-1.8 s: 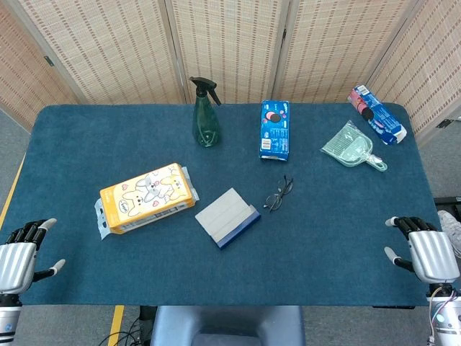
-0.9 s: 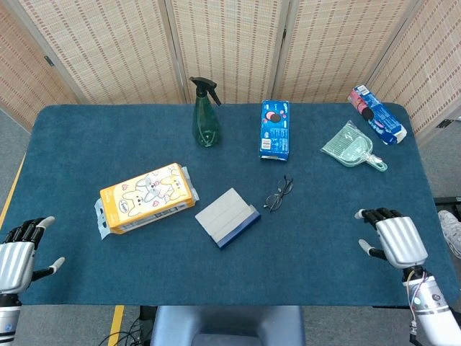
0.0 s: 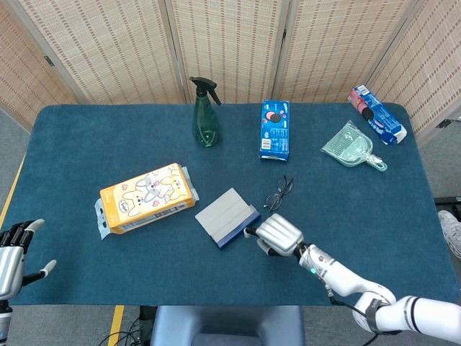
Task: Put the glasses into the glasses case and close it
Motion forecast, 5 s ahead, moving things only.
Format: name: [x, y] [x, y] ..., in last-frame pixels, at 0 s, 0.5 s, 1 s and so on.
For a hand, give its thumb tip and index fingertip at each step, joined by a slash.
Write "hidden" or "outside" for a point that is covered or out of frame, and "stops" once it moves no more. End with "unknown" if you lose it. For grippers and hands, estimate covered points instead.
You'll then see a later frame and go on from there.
blue folding glasses case: [228, 218] [228, 218] [230, 225] [257, 238] [259, 239] [254, 250] [251, 258] [251, 258] [255, 248] [260, 235] [259, 234]
right robot hand: [259, 241]/[246, 235] [234, 237]/[223, 230] [243, 247]/[233, 240] [283, 246]/[274, 239] [286, 215]/[277, 206] [263, 227]/[253, 220] [255, 241]/[243, 234] [268, 249]/[256, 242] [271, 239]/[262, 233] [270, 220]/[260, 211] [280, 208]/[269, 194]

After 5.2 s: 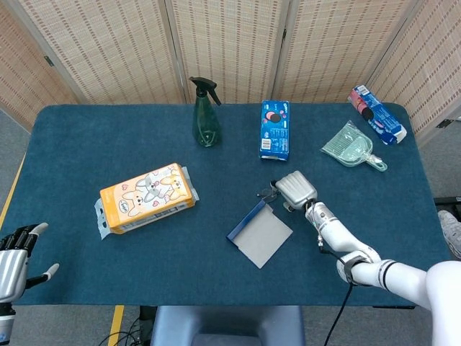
black-framed glasses: [277, 190] [276, 190] [276, 189] [276, 189] [274, 188] [277, 189] [282, 202] [271, 224] [258, 231] [254, 231] [254, 231]
left robot hand: [58, 265]/[47, 225] [52, 268]/[41, 227] [53, 267]/[41, 227] [54, 268]/[42, 227] [53, 268]/[41, 229] [53, 269]/[42, 229] [56, 268]/[45, 229] [53, 270]/[42, 230] stops
right robot hand: [285, 205]/[272, 188] [278, 194]/[269, 181] [277, 191]/[270, 180] [278, 190]/[273, 180] [276, 190]/[271, 181] [278, 193]/[273, 184] [285, 203]/[279, 194] [274, 223]/[266, 214] [260, 230]/[251, 222] [260, 230]/[242, 212] [258, 230]/[235, 207]

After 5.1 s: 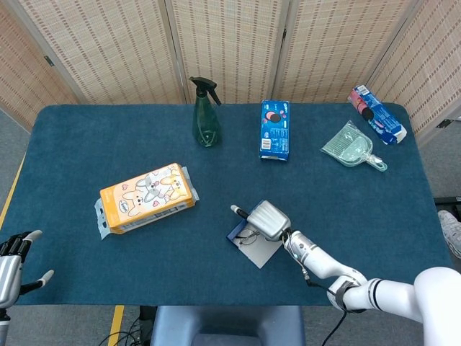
blue folding glasses case: [259, 234] [259, 234] [257, 232] [257, 232] [257, 232] [257, 232] [257, 232] [253, 229] [247, 224] [250, 225] [259, 232]
black-framed glasses: [254, 231] [251, 227] [249, 226] [249, 226] [249, 226] [249, 226] [249, 225] [246, 223] [241, 220] [246, 224] [257, 232]
right robot hand: [256, 230]/[233, 207] [248, 225]/[225, 201] [245, 223]/[221, 198] [261, 234]/[234, 207] [277, 247]/[252, 217] [280, 247]/[256, 217] [279, 246]/[254, 218] [272, 242]/[252, 219] [262, 236]/[251, 222] [264, 237]/[255, 226] [273, 241]/[263, 229]

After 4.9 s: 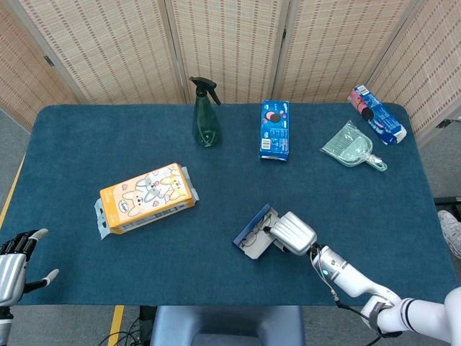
blue folding glasses case: [259, 231] [260, 234] [256, 234] [255, 233] [255, 233] [256, 233] [260, 225] [256, 212] [252, 205] stops
left robot hand: [58, 271]/[48, 231] [58, 271]/[48, 231] [55, 273]/[43, 233] [55, 272]/[43, 231] [55, 272]/[44, 232] [52, 274]/[40, 234] [53, 274]/[41, 234] [55, 274]/[44, 234] [57, 271]/[46, 231] [63, 265]/[51, 225] [66, 262]/[55, 222]
right robot hand: [274, 242]/[265, 230] [267, 238]/[257, 227] [255, 233]/[243, 221] [255, 230]/[233, 208] [267, 241]/[241, 217] [268, 244]/[245, 225] [267, 234]/[250, 215] [263, 221]/[247, 197] [276, 211]/[258, 179] [324, 217]/[311, 182] [362, 231]/[356, 195]

